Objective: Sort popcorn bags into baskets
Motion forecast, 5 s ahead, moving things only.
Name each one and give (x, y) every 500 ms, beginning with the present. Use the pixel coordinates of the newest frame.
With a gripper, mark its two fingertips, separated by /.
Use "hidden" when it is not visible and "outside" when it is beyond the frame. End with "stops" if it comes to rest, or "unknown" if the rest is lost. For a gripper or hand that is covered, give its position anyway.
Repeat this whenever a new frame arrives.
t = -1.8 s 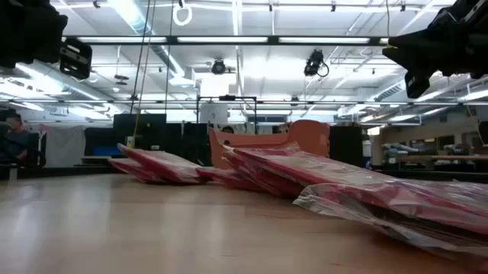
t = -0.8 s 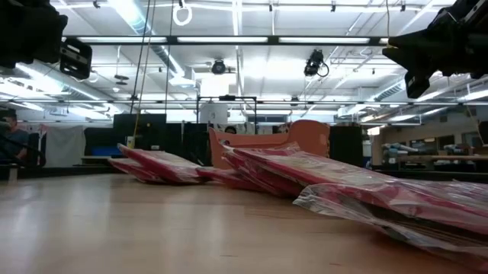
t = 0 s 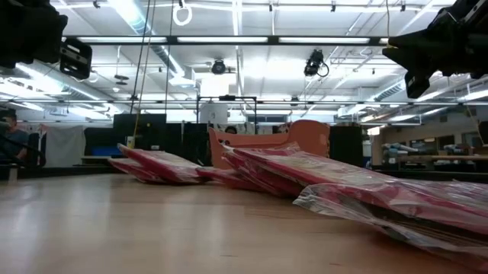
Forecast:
red popcorn bag: (162, 164) (162, 164) (162, 164) (162, 164) (162, 164) (162, 164) (162, 164) (165, 165) (164, 146) (218, 100) hidden
robot's left gripper: (66, 24)/(61, 21) (69, 9)/(64, 5) (58, 6)/(52, 1) (96, 48)/(93, 44) (136, 119)/(131, 118) (166, 143)/(157, 153) (163, 140)/(141, 160) (156, 153)/(139, 166) (146, 143)/(143, 145) (198, 91)/(197, 93) (249, 109)/(249, 110)

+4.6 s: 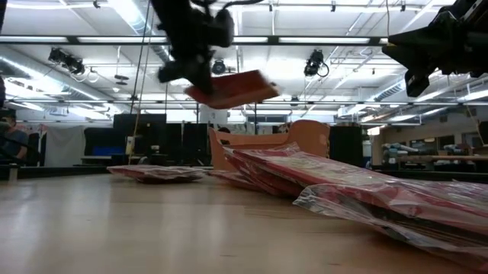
red popcorn bag: (156, 172) (156, 172) (156, 172) (156, 172) (156, 172) (159, 172) (165, 167) (189, 121) (239, 84) (255, 112) hidden
robot's left gripper: (212, 92)/(211, 94) (254, 117)/(253, 118) (250, 124)/(246, 136) (228, 127)/(217, 136) (152, 158)/(135, 167) (136, 157)/(121, 170) (136, 172)/(131, 176) (151, 135)/(151, 135) (227, 93)/(227, 93) (245, 126)/(245, 126) (242, 124)/(243, 132)

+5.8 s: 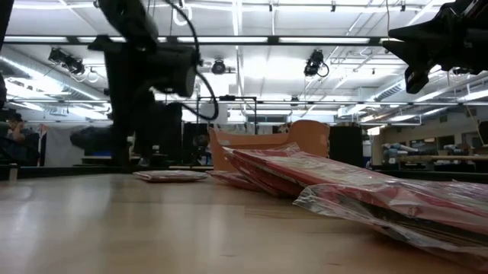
red popcorn bag: (171, 177) (174, 175) (178, 173) (216, 132) (254, 90) hidden hidden hidden hidden hidden hidden
red popcorn bag: (317, 172) (317, 172) (317, 172) (320, 173) (322, 173) (323, 174) (323, 174) (323, 174) (324, 174) (322, 171) (312, 133)
red popcorn bag: (288, 170) (288, 170) (288, 170) (290, 170) (292, 170) (293, 170) (293, 170) (293, 170) (293, 170) (296, 172) (299, 173)
red popcorn bag: (279, 177) (279, 177) (279, 177) (285, 178) (290, 179) stops
red popcorn bag: (256, 180) (256, 180) (256, 180) (264, 181) (271, 182) stops
red popcorn bag: (412, 217) (412, 217) (412, 217) (414, 218) (416, 218) (416, 218) (416, 218) (416, 218) (416, 218) (419, 217) (425, 218)
robot's left gripper: (147, 158)/(129, 169) (155, 166)/(139, 179) (146, 180)/(145, 181) (191, 126)/(191, 126) (233, 79)/(233, 79) (243, 124)/(243, 125) (256, 120)/(251, 127) (255, 113)/(241, 122) (281, 130)/(249, 158) (296, 169)/(271, 197) (270, 128)/(267, 130)

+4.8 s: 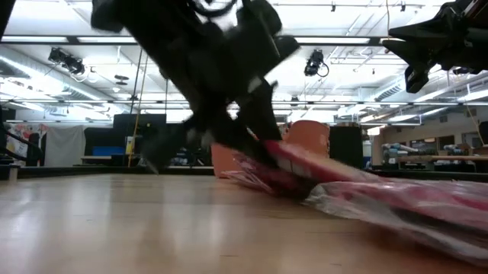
red popcorn bag: (320, 170) (301, 94) (284, 90) (266, 115) hidden hidden hidden hidden hidden hidden hidden
red popcorn bag: (297, 173) (300, 174) (300, 174) (300, 174) (300, 174) (301, 176) (302, 183) (303, 190) (303, 190) (311, 183) (294, 104)
red popcorn bag: (291, 179) (294, 180) (294, 180) (294, 180) (294, 180) (294, 179) (296, 179) (297, 178) (297, 178) (300, 177) (302, 178)
red popcorn bag: (420, 216) (430, 220) stops
robot's left gripper: (283, 158)/(276, 165) (260, 79)/(259, 82) (265, 80)/(265, 82) (248, 126)/(248, 128) (259, 121)/(253, 131) (252, 160)/(232, 171) (253, 155)/(232, 171) (227, 149)/(200, 165) (236, 168)/(208, 185) (237, 185)/(227, 193) (232, 118)/(232, 118)

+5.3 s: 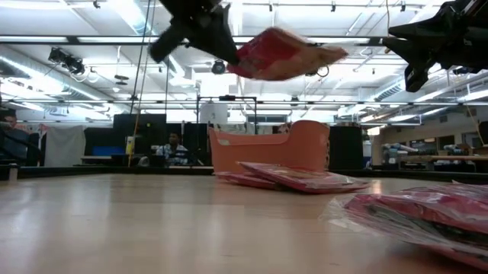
red popcorn bag: (284, 56) (264, 89) hidden hidden hidden hidden hidden hidden hidden hidden hidden
red popcorn bag: (303, 178) (303, 178) (303, 178) (305, 178) (309, 178) (313, 177) (307, 151) (283, 119) (264, 125) (255, 142) (255, 142)
robot's left gripper: (237, 63)/(237, 63) (230, 105)/(230, 105) (241, 118)/(242, 122) (270, 133)/(260, 141) (275, 156)/(255, 176) (267, 170)/(259, 176) (263, 138)/(263, 139) (270, 74)/(270, 75) (247, 130)/(247, 131) (267, 123)/(262, 128) (248, 156)/(232, 169)

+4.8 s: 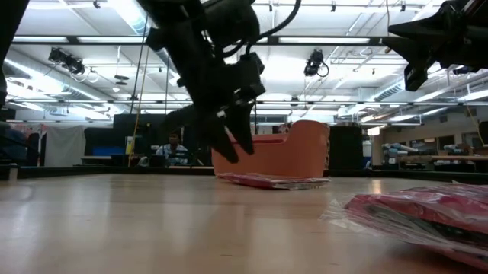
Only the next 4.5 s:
red popcorn bag: (273, 181) (273, 181) (278, 161) (291, 112) (277, 107) (262, 122) (254, 140) stops
robot's left gripper: (251, 152)/(238, 161) (250, 161)/(236, 174) (244, 182)/(236, 189) (253, 129)/(253, 129) (259, 84)/(259, 84) (247, 123)/(248, 125) (236, 83)/(236, 85) (178, 76)/(178, 75) (159, 63)/(159, 61) (139, 75)/(139, 72)
robot's right gripper: (388, 30)/(382, 40) (388, 30)/(382, 40) (388, 29)/(382, 39) (388, 28)/(382, 38) (388, 26)/(382, 36) (388, 26)/(382, 36) (388, 26)/(382, 36) (388, 26)/(382, 36) (388, 26)/(382, 36) (389, 15)/(383, 25)

